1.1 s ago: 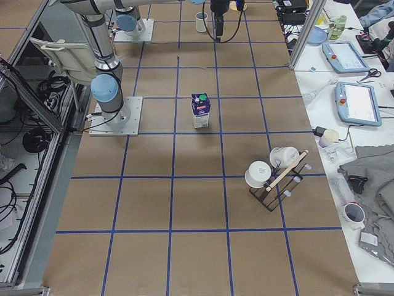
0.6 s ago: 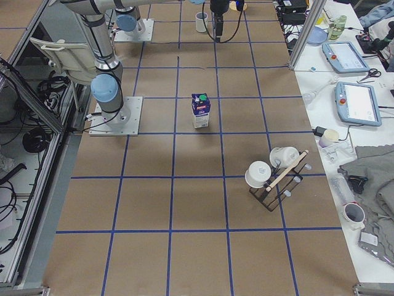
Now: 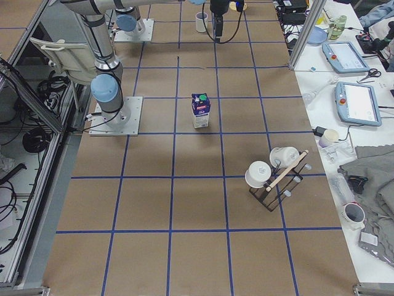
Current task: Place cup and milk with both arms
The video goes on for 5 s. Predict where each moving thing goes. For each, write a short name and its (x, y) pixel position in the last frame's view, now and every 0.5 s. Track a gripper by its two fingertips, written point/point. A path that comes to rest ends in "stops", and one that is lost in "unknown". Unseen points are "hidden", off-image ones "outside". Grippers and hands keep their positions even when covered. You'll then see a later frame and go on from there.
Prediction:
right gripper: (218, 43)/(218, 36) (218, 43)/(218, 37) (217, 43)/(217, 37) (217, 43)/(217, 37) (217, 43)/(217, 37) (218, 43)/(218, 37) (218, 43)/(218, 37) (218, 57)/(217, 51) (216, 81)/(215, 74) (213, 104)/(211, 95) (206, 106)/(204, 97)

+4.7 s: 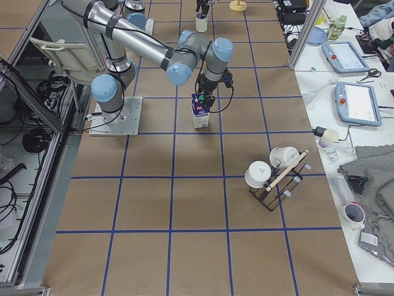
blue and white milk carton: (201, 111) (202, 111) (204, 110) (212, 99) (220, 87) (226, 67) (224, 66) stops
white cup: (201, 22) (204, 20) (207, 17) hidden hidden (217, 50) hidden hidden hidden hidden hidden
left gripper: (203, 17)/(203, 15) (205, 15)/(205, 12) (208, 13)/(208, 10) (212, 20)/(212, 18) (216, 29)/(216, 26) (217, 44)/(217, 42) (218, 47)/(218, 45) (219, 50)/(219, 47) (220, 51)/(220, 49) outside outside
right gripper: (206, 107)/(204, 97) (206, 104)/(204, 97) (206, 102)/(205, 96) (214, 89)/(213, 84) (221, 76)/(221, 71) (228, 56)/(228, 52) (225, 55)/(225, 51) (223, 54)/(222, 49) (222, 52)/(221, 47) (224, 50)/(223, 44) (225, 48)/(225, 42)

